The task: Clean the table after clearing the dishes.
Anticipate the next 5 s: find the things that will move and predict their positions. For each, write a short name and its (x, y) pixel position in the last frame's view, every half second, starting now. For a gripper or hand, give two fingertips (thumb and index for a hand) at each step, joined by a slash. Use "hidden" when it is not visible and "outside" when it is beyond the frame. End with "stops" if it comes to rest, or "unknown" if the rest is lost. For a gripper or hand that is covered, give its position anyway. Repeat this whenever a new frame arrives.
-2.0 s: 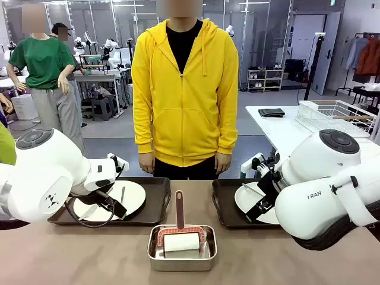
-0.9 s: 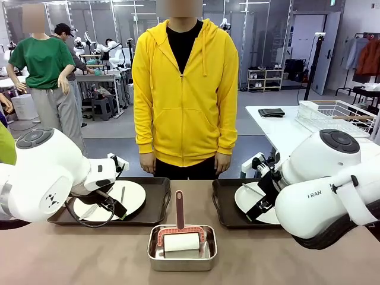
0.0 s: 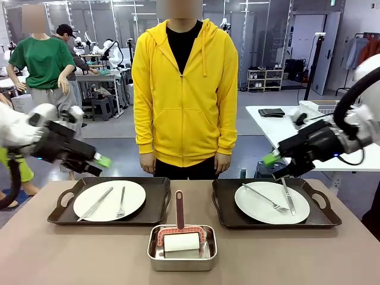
dark serving tray: (275, 203) (275, 203) (275, 203) (275, 203) (275, 203) (275, 203) (275, 203) (262, 187) (259, 155) (265, 134) (277, 128)
white plate: (272, 203) (272, 203) (272, 203) (272, 203) (272, 203) (272, 203) (272, 203) (262, 185) (257, 153) (264, 132) (276, 126)
silver fork: (266, 198) (266, 198) (266, 198) (266, 198) (266, 198) (266, 198) (266, 198) (253, 182) (252, 151) (261, 131) (275, 126)
silver knife: (288, 196) (288, 196) (288, 196) (288, 196) (288, 196) (288, 196) (288, 196) (273, 181) (261, 149) (265, 129) (277, 123)
hand on the left: (154, 170)/(152, 173) (154, 170)/(152, 173) (155, 170)/(152, 174) (155, 171)/(152, 175) (155, 172)/(153, 176) (183, 169)/(182, 175) (211, 182)/(207, 195) (215, 173)/(209, 189) (233, 148)/(232, 165) (259, 129)/(259, 144) (282, 129)/(280, 138)
hand on the right: (216, 169)/(217, 174) (215, 169)/(217, 174) (214, 167)/(216, 172) (213, 165)/(215, 170) (216, 162)/(218, 168) (275, 163)/(279, 170) (308, 181)/(316, 190) (289, 165)/(299, 173) (260, 133)/(270, 139) (252, 117)/(260, 120) outside
robot's left gripper: (106, 164)/(100, 172) (12, 160)/(19, 177) outside outside stops
robot's right gripper: (276, 176)/(268, 160) (352, 169)/(352, 143) outside outside outside outside outside outside outside outside (367, 152)/(361, 131)

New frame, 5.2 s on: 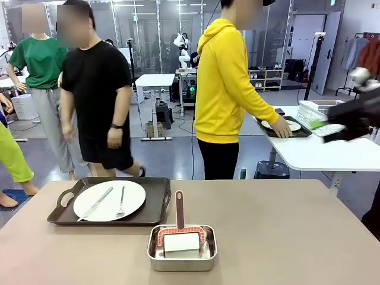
dark gray cloth: (271, 113) hidden hidden hidden hidden (274, 100) hidden hidden hidden hidden hidden
robot's right gripper: (320, 141)/(309, 127) (244, 156)/(232, 153) (213, 176)/(203, 181) (220, 172)/(210, 176) (214, 172)/(209, 179) (189, 178)/(191, 187) (178, 194)/(180, 202) (179, 203)/(179, 213) (180, 207)/(181, 215) (180, 210)/(180, 215) (179, 212)/(179, 215)

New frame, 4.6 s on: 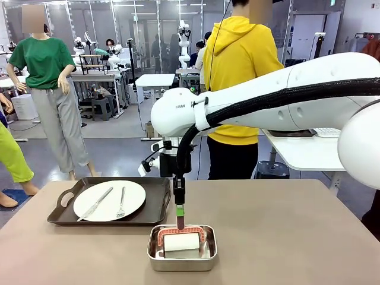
pink lint roller: (181, 231) (180, 231) (187, 211) (211, 203) (232, 208) (236, 208) (238, 210) (238, 213) (239, 215) (259, 216) (290, 217)
silver knife: hidden hidden (284, 122) hidden hidden hidden hidden hidden (308, 96) (308, 102) (309, 106)
hand on the left: outside outside (274, 123)/(278, 125) outside outside outside outside outside (308, 92)/(310, 90) (307, 97)/(309, 95) (298, 116)/(302, 116)
robot's right gripper: (180, 211)/(180, 215) (180, 212)/(179, 215) (184, 187)/(182, 190) (220, 185)/(214, 186) (246, 195)/(239, 193) (247, 195)/(240, 194) (249, 196)/(242, 194) (248, 201)/(242, 199) (249, 205)/(244, 202) (272, 207)/(267, 204) (304, 205)/(298, 203)

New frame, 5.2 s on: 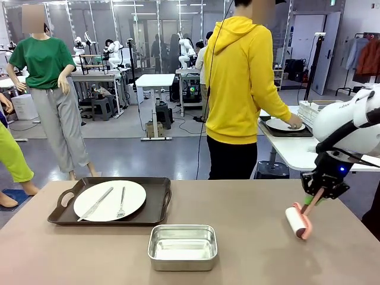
pink lint roller: (303, 217) (335, 215) (342, 209) (333, 199) (329, 195) (329, 195) (292, 171) (230, 170) (194, 201) (193, 212) (190, 217)
white plate: (286, 125) (285, 122) (288, 119) (294, 114) (297, 112) (297, 110) (298, 111) (300, 110) hidden hidden hidden
dark gray cloth: hidden (276, 97) (278, 100) (282, 105) (283, 106) (284, 105) (293, 100) hidden hidden hidden hidden
hand on the left: (293, 126)/(297, 128) (293, 123)/(295, 128) (293, 118)/(294, 125) (295, 112)/(295, 119) (295, 109)/(295, 116) (294, 107)/(294, 115) (292, 109)/(293, 113) outside outside outside outside
robot's right gripper: (315, 204)/(308, 203) (349, 204)/(342, 203) (342, 185)/(335, 185) (336, 180)/(328, 180) (337, 179)/(329, 180) (337, 179)/(329, 180) (303, 151)/(297, 154) (230, 150)/(227, 155) (195, 192)/(192, 198) (196, 193)/(193, 198) (189, 201)/(187, 206)

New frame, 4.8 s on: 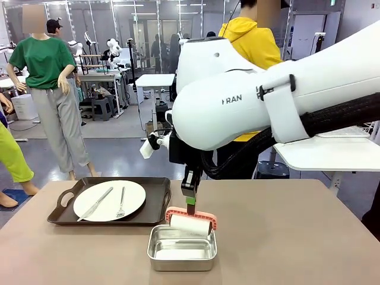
pink lint roller: (191, 214) (187, 223) (185, 229) stops
hand on the left: outside outside (245, 147)/(249, 149) (248, 145)/(252, 147) (213, 150)/(215, 153) (178, 155)/(177, 159) (151, 160)/(148, 164) (154, 165)/(152, 169) (166, 173)/(164, 176) (160, 175)/(157, 179) (148, 175)/(145, 179)
hand on the right: outside outside outside outside outside outside (224, 157)/(226, 160) (224, 168)/(226, 172) (230, 177)/(233, 181) (230, 178)/(233, 182) (214, 178)/(217, 182)
robot's right gripper: (192, 196)/(190, 202) (185, 207)/(183, 213) (185, 212)/(184, 217) (185, 212)/(184, 217) (186, 199)/(185, 216) (186, 197)/(184, 216) (186, 197)/(184, 216) (186, 197)/(184, 216) (185, 181)/(179, 196) (225, 159)/(210, 154) (304, 174)/(299, 149)

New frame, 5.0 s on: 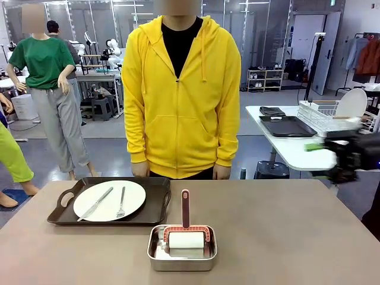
dark serving tray: (111, 201) (111, 201) (111, 201) (111, 201) (118, 194) (169, 172) (232, 147) (272, 128) (284, 123) (287, 125) (287, 125)
white plate: (110, 201) (110, 201) (110, 201) (110, 201) (116, 192) (168, 170) (231, 146) (269, 126) (279, 121) (285, 123) (288, 125)
silver fork: (122, 202) (122, 202) (122, 202) (122, 202) (127, 194) (174, 173) (231, 149) (268, 128) hidden (286, 125) (288, 126)
silver knife: (96, 204) (96, 204) (96, 204) (96, 204) (102, 196) (160, 172) (230, 145) (269, 124) hidden (285, 121) (287, 123)
hand on the left: (148, 175)/(145, 179) (123, 173)/(120, 179) (99, 172)/(94, 178) (70, 183)/(64, 190) (73, 180)/(67, 187) (136, 162)/(133, 172) (211, 142)/(214, 156) (269, 126)/(272, 138) (292, 123)/(292, 131) (296, 123)/(296, 132) (293, 126)/(292, 133)
hand on the right: (214, 178)/(217, 182) (209, 173)/(211, 178) (204, 169)/(204, 175) (178, 183)/(181, 198) (170, 174)/(176, 190) (201, 151)/(209, 163) (241, 127)/(249, 133) (256, 106)/(263, 108) outside outside outside
robot's left gripper: outside outside outside outside outside outside outside outside (66, 146)/(61, 142) (120, 174)/(119, 164) (124, 177)/(123, 166)
robot's right gripper: (304, 174)/(299, 149) outside outside outside stops

